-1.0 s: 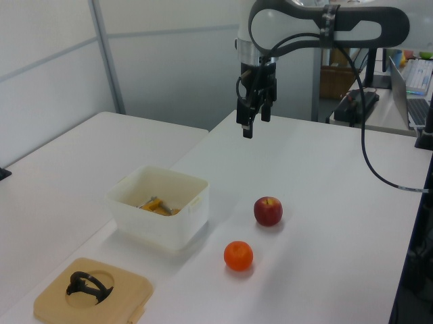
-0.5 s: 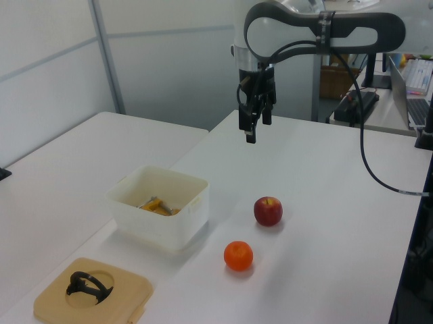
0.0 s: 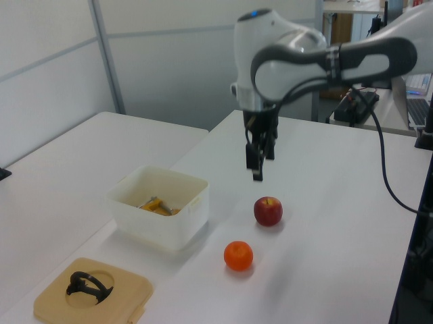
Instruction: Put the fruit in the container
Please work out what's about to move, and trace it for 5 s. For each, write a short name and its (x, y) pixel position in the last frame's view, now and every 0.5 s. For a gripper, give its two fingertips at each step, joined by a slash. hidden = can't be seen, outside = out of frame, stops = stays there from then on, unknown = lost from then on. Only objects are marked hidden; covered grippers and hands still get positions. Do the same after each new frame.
orange: (238, 256) (238, 256) (238, 256) (238, 255) (227, 243) (186, 178) (172, 181) (180, 207) (180, 212) stops
gripper: (269, 161)/(258, 180) (254, 213)/(248, 237) (251, 236)/(249, 262) (240, 240)/(239, 262) (234, 240)/(233, 262) (197, 165)/(187, 182) (179, 172)/(167, 187) (207, 163)/(193, 182) (255, 172)/(246, 192) (269, 193)/(265, 215) (277, 200)/(274, 222)

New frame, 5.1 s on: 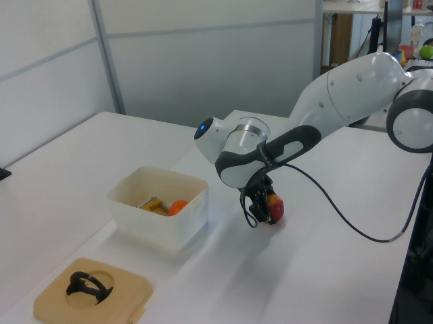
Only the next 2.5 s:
red apple: (270, 209) (234, 177) (187, 168) (183, 196) stops
gripper: (276, 200)/(274, 222) (244, 165)/(235, 183) (188, 163)/(172, 180) (212, 162)/(194, 181) (241, 151)/(227, 172) (241, 154)/(228, 173)

